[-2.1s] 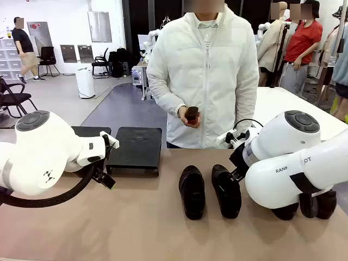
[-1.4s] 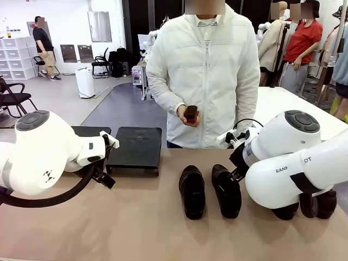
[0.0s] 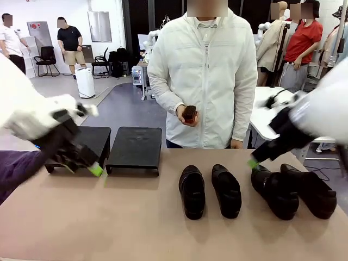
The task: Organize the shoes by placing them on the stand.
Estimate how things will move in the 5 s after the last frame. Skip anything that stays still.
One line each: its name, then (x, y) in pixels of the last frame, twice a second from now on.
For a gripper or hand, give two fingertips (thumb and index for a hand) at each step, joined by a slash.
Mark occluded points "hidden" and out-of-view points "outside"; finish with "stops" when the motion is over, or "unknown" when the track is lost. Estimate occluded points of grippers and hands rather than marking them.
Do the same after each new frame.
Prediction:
black leather shoe: (275, 191) (275, 191) (275, 191) (273, 187) (270, 179) (267, 172) (231, 137) (207, 122) (203, 120) (204, 120) (206, 120)
red-brown shoe brush: (189, 114) (190, 115) (192, 117) (191, 118) (187, 119) (184, 120) (182, 121) (179, 117) (182, 113) (190, 110) (192, 107)
hand on the left: (183, 121)/(197, 117) (184, 122)/(198, 119) (186, 124)/(200, 120) (184, 125)/(199, 121) (180, 126)/(195, 122) (176, 127)/(192, 124) (175, 128)/(189, 125) (172, 124)/(186, 121) (179, 116)/(189, 115) (191, 107)/(197, 109) (196, 101)/(200, 106)
hand on the right: (232, 148)/(235, 154) (231, 148)/(234, 153) (233, 136)/(232, 144) (243, 139)/(243, 150) (258, 151)/(264, 165) (273, 162)/(285, 181) (241, 130)/(247, 147) (215, 114)/(220, 132) (211, 112)/(216, 129) (213, 112)/(218, 129) (215, 112)/(220, 130)
robot's left gripper: (94, 171)/(73, 168) (8, 152)/outside (16, 155)/(2, 160) stops
robot's right gripper: (275, 157)/(256, 161) outside/(339, 133) outside/(335, 135) outside/(335, 135) outside/(335, 135) (344, 135)/(320, 132) outside outside/(340, 149) (265, 138)/(241, 137) (300, 128)/(275, 122) outside/(326, 135)

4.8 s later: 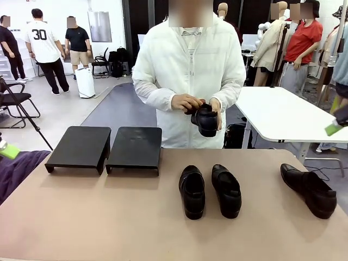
black leather shoe: (206, 120) (207, 120) (208, 120) (213, 120) (246, 140) (268, 179) (273, 194) stops
red-brown shoe brush: (194, 108) (190, 106) (186, 104) (186, 104) (192, 106) (195, 107) (195, 109) (192, 117) (185, 135) hidden hidden
hand on the left: (199, 101)/(202, 105) (192, 101)/(197, 107) (186, 101)/(193, 109) (185, 102)/(193, 111) (190, 103)/(198, 112) (193, 105)/(201, 114) (192, 106)/(200, 116) (191, 113)/(197, 123) (186, 133)/(189, 142) (179, 142)/(180, 150) (174, 148)/(174, 155)
hand on the right: (214, 113)/(219, 129) (216, 112)/(220, 130) (218, 112)/(222, 131) (223, 112)/(227, 130) (257, 131)/(264, 150) (283, 176)/(291, 194) (285, 186)/(293, 204) (269, 154)/(276, 171) (229, 136)/(227, 139) outside outside
robot's right gripper: outside/(327, 132) (314, 145)/(288, 139) (292, 141)/(268, 137) outside/(326, 136) outside/(326, 131) outside outside outside (298, 125)/(270, 126) (229, 170)/(202, 171) (226, 171)/(199, 171)

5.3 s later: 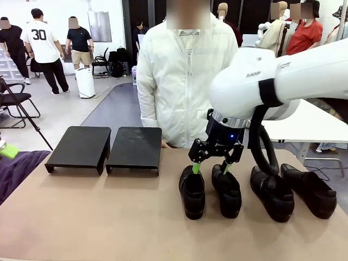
black leather shoe: (192, 192) (192, 192) (192, 192) (192, 192) (192, 192) (190, 194) (189, 198) (184, 203) (163, 212) (142, 219) (141, 216)
red-brown shoe brush: hidden hidden hidden (181, 148) (184, 145) (184, 140) (184, 138) (184, 137) (184, 136) hidden hidden
hand on the left: (171, 148)/(172, 155) (171, 148)/(172, 155) (174, 148)/(174, 155) (180, 148)/(178, 154) (185, 147)/(183, 152) (186, 141)/(185, 147) (186, 139)/(184, 145) (186, 138)/(183, 144) (186, 139)/(184, 145) outside outside
hand on the right: outside outside outside outside outside (295, 155)/(304, 163) (316, 174)/(324, 183) (327, 186)/(336, 194) stops
robot's right gripper: (221, 173)/(194, 172) (215, 181)/(189, 179) (213, 192)/(188, 189) (207, 193)/(190, 191) (203, 194)/(198, 193) (200, 194)/(199, 194) (198, 202)/(196, 202) (200, 207)/(199, 207) (166, 218)/(165, 217) (151, 223)/(150, 223) (152, 220)/(145, 219)

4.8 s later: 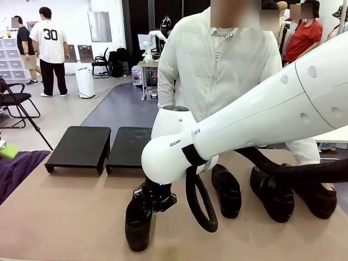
black leather shoe: (310, 190) hidden hidden hidden hidden (211, 104) (212, 105) (214, 105) (216, 106) (223, 104) (226, 104)
red-brown shoe brush: hidden hidden hidden (182, 139) hidden (173, 135) (177, 126) (183, 111) (190, 96) (204, 91) (213, 92)
hand on the left: outside outside outside (183, 139)/(185, 145) outside (174, 136)/(177, 141) (178, 126)/(181, 132) (184, 109)/(188, 117) (190, 92)/(195, 102) (213, 85)/(211, 91) (223, 86)/(218, 90)
hand on the right: (328, 189)/(335, 193) outside outside outside outside (222, 97)/(225, 117) (223, 97)/(226, 117) (225, 97)/(227, 118) (226, 96)/(229, 118) (233, 92)/(239, 115) (235, 92)/(240, 117)
robot's left gripper: (13, 155)/outside (13, 155)/outside (14, 155)/outside (13, 155)/outside (13, 155)/outside (13, 155)/outside (13, 155)/outside (13, 155)/outside (13, 155)/outside (13, 155)/outside (73, 173)/(48, 168)
robot's right gripper: (150, 220)/(148, 220) (157, 219)/(141, 217) (171, 204)/(141, 200) (201, 209)/(168, 205) (162, 220)/(128, 224) (203, 202)/(172, 201) (307, 195)/(278, 178) (345, 182)/(334, 153) (338, 183)/(326, 155) stops

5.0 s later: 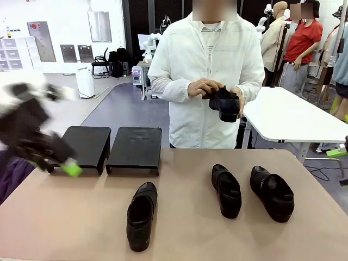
black leather shoe: (226, 104) (231, 106) (227, 106) (226, 105) (227, 105) (228, 105) (225, 105) (228, 105) (232, 105) (227, 103) (233, 102)
hand on the right: (235, 92)/(240, 117) (239, 94)/(246, 118) (236, 94)/(241, 118) (236, 92)/(241, 117) (237, 92)/(242, 117) (238, 91)/(244, 116) (234, 92)/(240, 116) (238, 92)/(245, 116) (240, 92)/(249, 114) (237, 91)/(243, 115) (241, 90)/(250, 113)
robot's left gripper: (73, 173)/(48, 168) (126, 198)/(97, 186) (113, 190)/(84, 180) (175, 219)/(140, 226) (169, 208)/(138, 212) (167, 218)/(136, 220) (167, 218)/(137, 220) (164, 200)/(134, 202) (168, 211)/(139, 211) (170, 216)/(143, 216) (161, 218)/(147, 218)

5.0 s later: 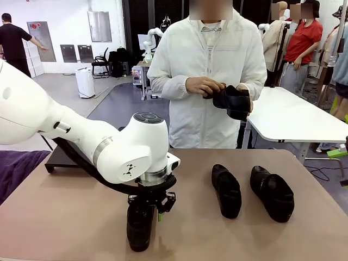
black leather shoe: (141, 216) (135, 211) (129, 205) (124, 203) (115, 199) (85, 175) (57, 154) (60, 151) (64, 144) (67, 140) (69, 136)
black leather shoe: (233, 102) (232, 102) (231, 101) (229, 101) stops
hand on the right: (241, 90)/(250, 113) (240, 89)/(248, 113) (239, 89)/(247, 113) (238, 89)/(245, 112) (238, 88)/(244, 112) (237, 89)/(243, 112) (234, 89)/(240, 112) (234, 89)/(240, 112) (235, 89)/(241, 112) (235, 88)/(242, 111) (235, 88)/(244, 110)
robot's left gripper: (161, 218)/(147, 218) (154, 219)/(152, 219) (148, 209)/(147, 209) (134, 206)/(132, 205) (137, 207)/(135, 207) (87, 173)/(86, 173) (64, 156)/(63, 155) (63, 157)/(62, 157) (77, 137)/(76, 136) stops

